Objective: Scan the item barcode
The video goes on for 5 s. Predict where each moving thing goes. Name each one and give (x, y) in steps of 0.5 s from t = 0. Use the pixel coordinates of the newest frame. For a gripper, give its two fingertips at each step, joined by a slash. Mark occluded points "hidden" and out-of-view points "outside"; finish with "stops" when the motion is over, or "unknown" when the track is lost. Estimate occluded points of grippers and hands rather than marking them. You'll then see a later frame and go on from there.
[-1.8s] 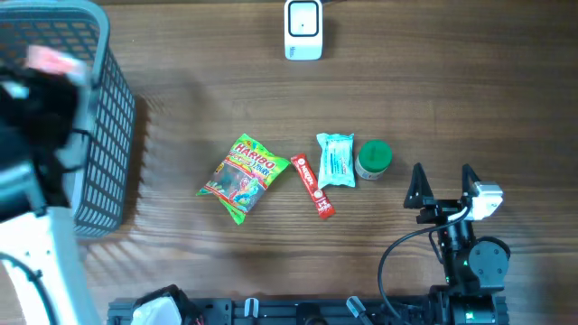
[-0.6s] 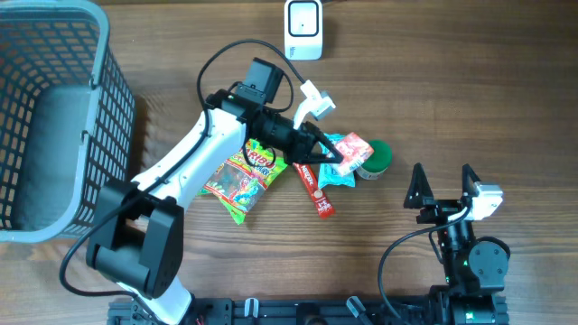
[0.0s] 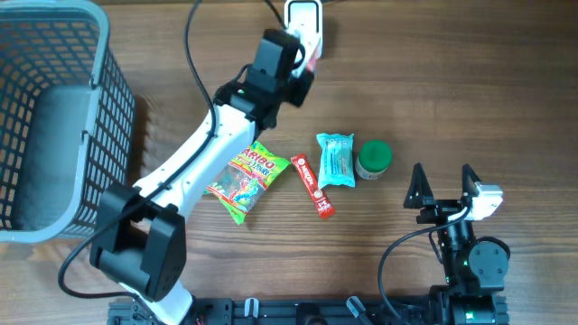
small red and white packet: (306, 58) (285, 16) (301, 26) (325, 34) (372, 66) (421, 121) (437, 142) (445, 146) stops
robot's left gripper: (299, 67)/(299, 67) (281, 25)/(281, 25) (295, 22)/(295, 22) (306, 19)/(306, 19) (381, 75)/(381, 75) (433, 140)/(434, 140) (404, 111)/(435, 135) outside/(362, 13) outside outside outside
robot's right gripper: (418, 165)/(463, 166) (418, 165)/(463, 166) (418, 165)/(463, 166) (418, 165)/(463, 166) (418, 165)/(463, 166) (418, 165)/(463, 166) (423, 162)/(457, 167) (432, 180)/(463, 179) (406, 142)/(439, 165) (442, 121)/(482, 143) (439, 131)/(474, 155)

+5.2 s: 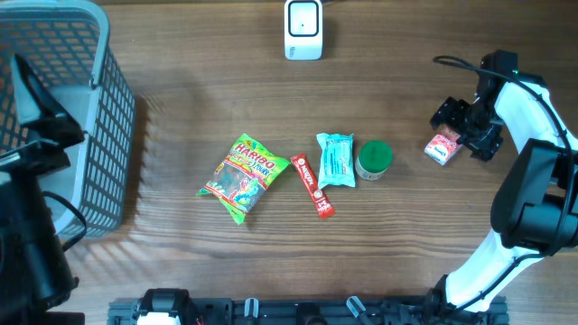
small red and white packet: (444, 145) (445, 151) (491, 130) hidden hidden hidden hidden hidden hidden hidden hidden
robot's left gripper: outside/(13, 55) outside/(35, 92) outside/(3, 160) outside/(37, 163) outside/(77, 173) outside/(101, 252) (62, 214)/(147, 236) (73, 221)/(143, 225) (98, 227)/(159, 228) (101, 229)/(161, 228) (118, 222)/(174, 219)
robot's right gripper: (436, 128)/(470, 153) (437, 142)/(464, 161) (490, 120)/(506, 133) outside outside (518, 65)/(543, 102) (391, 106)/(431, 126) (358, 138)/(404, 152) (346, 145)/(392, 157) (344, 142)/(390, 155) (343, 142)/(389, 152)

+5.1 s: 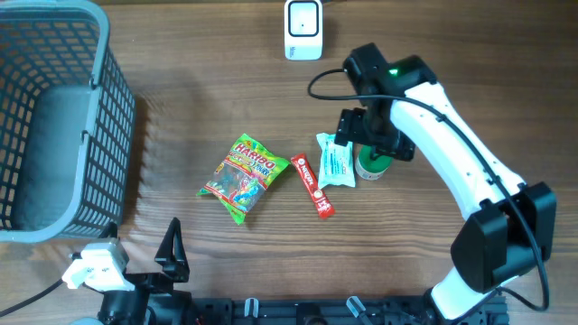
small jar with green lid: (373, 160) (373, 160) (373, 160) (371, 164) (350, 179) (333, 189) (321, 161) (303, 98) (302, 90) stops
robot's right gripper: (349, 144)/(394, 155) (350, 163)/(391, 172) (359, 162)/(393, 170) (358, 162)/(385, 171) (328, 180)/(354, 191) (316, 189)/(340, 201) (301, 154)/(321, 163) (294, 81)/(314, 82) (299, 43)/(330, 39) (284, 81)/(321, 72) (287, 89)/(322, 85)

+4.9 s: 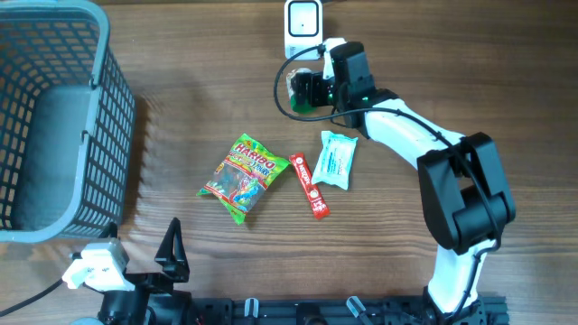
small jar with green lid: (303, 90) (303, 89) (307, 89) (323, 92) (337, 106) (316, 145) (312, 159) stops
robot's right gripper: (291, 83)/(327, 80) (287, 95)/(323, 91) (298, 92)/(323, 91) (305, 91)/(326, 102) (318, 109)/(343, 119) (298, 140)/(327, 145) (294, 144)/(331, 148) (294, 160)/(333, 138) (302, 183)/(315, 145) (300, 173)/(311, 135) (303, 179)/(315, 143)

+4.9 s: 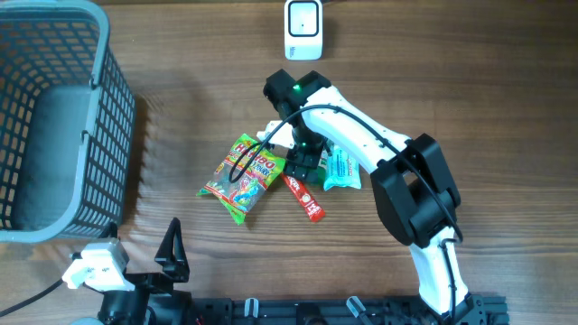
small jar with green lid: (312, 160) (313, 157) (289, 157) (269, 131) (275, 63) (298, 11) hidden (551, 83) (573, 127) (576, 136) (576, 136)
robot's right gripper: (303, 181)/(315, 145) (309, 174)/(322, 145) (283, 167)/(310, 152) (254, 136)/(277, 147) (262, 59)/(285, 58) (285, 6)/(317, 0) (319, 33)/(352, 31) (552, 79)/outside outside (418, 64)/(456, 87) (349, 142)/(385, 148)

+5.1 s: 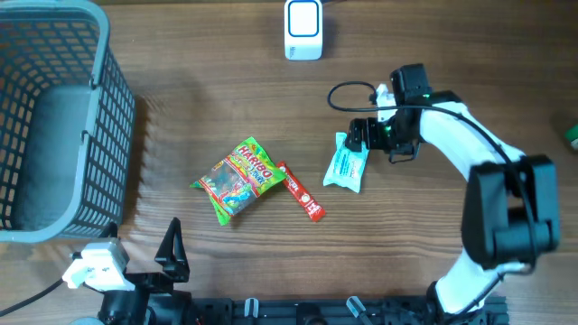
teal wipes pack: (348, 162) (338, 181) (332, 191) (332, 189) (331, 187) (340, 189) (275, 172) (280, 102) (284, 32) (298, 17) (307, 9)
robot's right gripper: (347, 146)/(382, 147) (338, 168)/(339, 168) (335, 171)/(336, 172) (324, 153)/(327, 156) (299, 173)/(336, 171) (339, 180)/(341, 180) (266, 164)/(267, 164) (250, 128)/(251, 129) (279, 19)/(282, 18) (302, 1)/(305, 0) (387, 30)/(390, 28)

